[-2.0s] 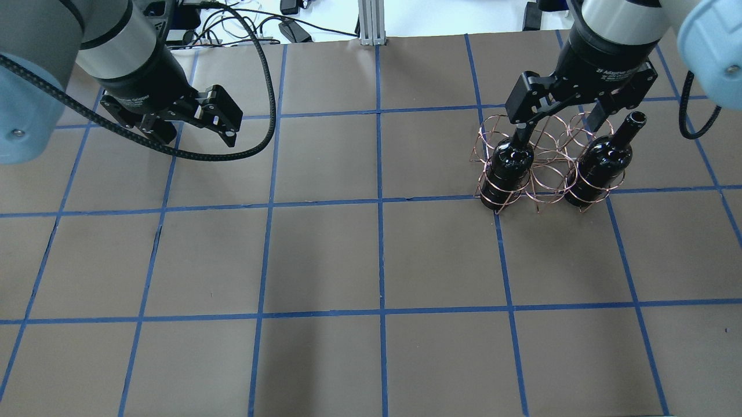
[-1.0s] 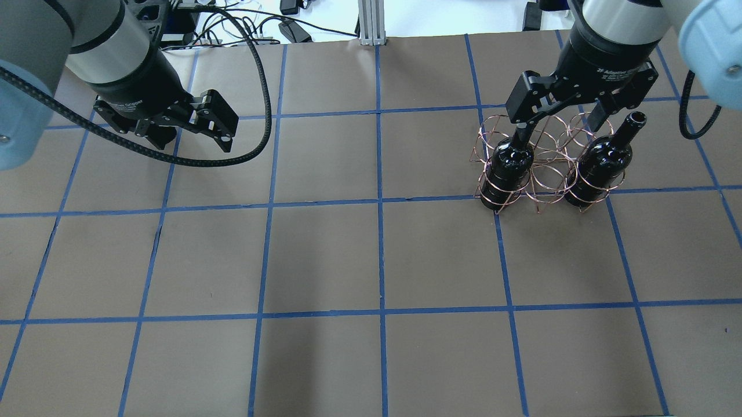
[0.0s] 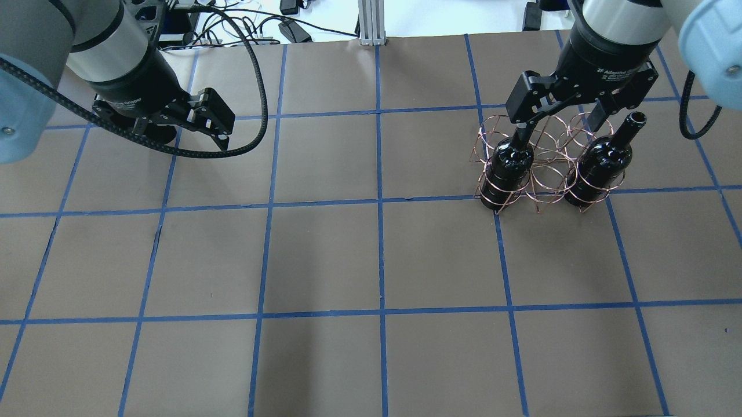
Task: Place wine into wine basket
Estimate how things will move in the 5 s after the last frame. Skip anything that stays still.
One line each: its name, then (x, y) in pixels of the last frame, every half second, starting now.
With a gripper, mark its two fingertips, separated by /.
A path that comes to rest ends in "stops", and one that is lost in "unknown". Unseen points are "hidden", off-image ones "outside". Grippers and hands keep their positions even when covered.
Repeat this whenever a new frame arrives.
dark wine bottle: (139, 108) (139, 108) (139, 108) (139, 108) (139, 108) (139, 108) (139, 108) (139, 108) (140, 105) (159, 106) (218, 117)
robot's left gripper: (163, 143)/(222, 144) (100, 112)/(157, 116) (42, 79)/(94, 83) (49, 67)/(95, 69) (64, 73)/(106, 76) (72, 72)/(113, 73) (78, 69)/(118, 70) (88, 71)/(122, 72) (101, 78)/(115, 78) (114, 66)/(129, 66) (186, 81)/(202, 80)

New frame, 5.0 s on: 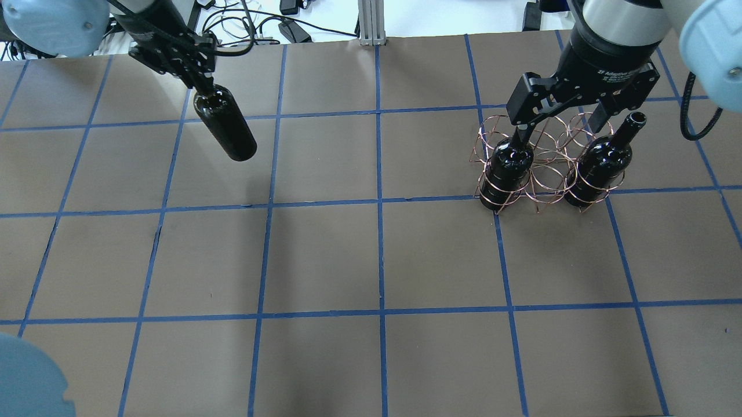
dark wine bottle: (223, 118) (295, 154) (340, 189) (349, 192) stops
robot's left gripper: (192, 84)/(209, 84) (278, 127)/(296, 126) (323, 162)/(341, 163) (335, 167)/(352, 168) (331, 167)/(357, 168) (309, 153)/(361, 152) (238, 94)/(295, 84) (107, 73)/(166, 65) (27, 84)/(91, 81) (21, 95)/(86, 94) (27, 107)/(91, 106)
robot's right gripper: (526, 137)/(590, 130) (526, 136)/(589, 130) (525, 136)/(589, 130) (524, 136)/(588, 131) (524, 135)/(589, 131) (523, 135)/(588, 132) (503, 145)/(567, 147) (401, 135)/(462, 134) (324, 150)/(379, 149) (332, 165)/(380, 162) (331, 169)/(375, 167)

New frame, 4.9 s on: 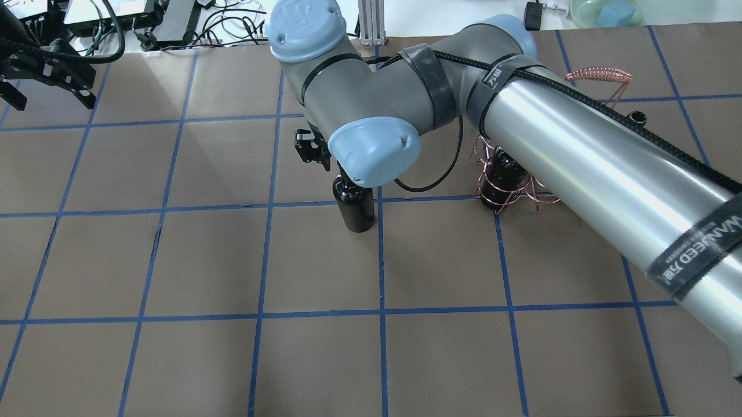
dark wine bottle: (354, 196) (354, 196) (355, 196) (385, 195) (415, 193) (445, 192) (560, 172) (603, 145) (588, 126) (577, 125) (572, 132)
robot's left gripper: (25, 105)/(90, 103) (30, 113)/(94, 111) (31, 115)/(95, 113) (36, 118)/(99, 117) (38, 121)/(102, 120) stops
robot's right gripper: (331, 168)/(377, 166) (329, 170)/(372, 168) (336, 173)/(364, 172) (340, 176)/(358, 175) (344, 173)/(362, 172) (430, 158)/(453, 155) (593, 134)/(618, 129) (616, 91)/(640, 87) (599, 97)/(621, 93) (586, 93)/(606, 90) (585, 102)/(605, 99)

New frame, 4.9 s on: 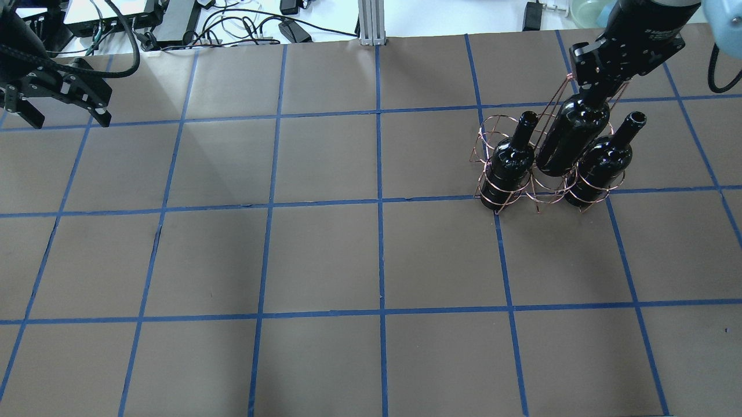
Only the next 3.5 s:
dark wine bottle: (573, 131) (571, 137) (567, 144) (563, 151) (559, 158) (557, 163) stops
robot's left gripper: (43, 124)/(106, 122) (45, 123)/(107, 121) (68, 120)/(129, 120) (74, 120)/(135, 121) (77, 120)/(138, 122) (86, 125)/(146, 127) (87, 127)/(149, 124) (98, 127)/(160, 124)
robot's right gripper: (585, 101)/(605, 98) (582, 106)/(602, 103) (578, 114)/(597, 111) (569, 124)/(587, 121) (564, 131)/(582, 129) (562, 137)/(579, 134) (555, 137)/(587, 132) (559, 111)/(616, 103)

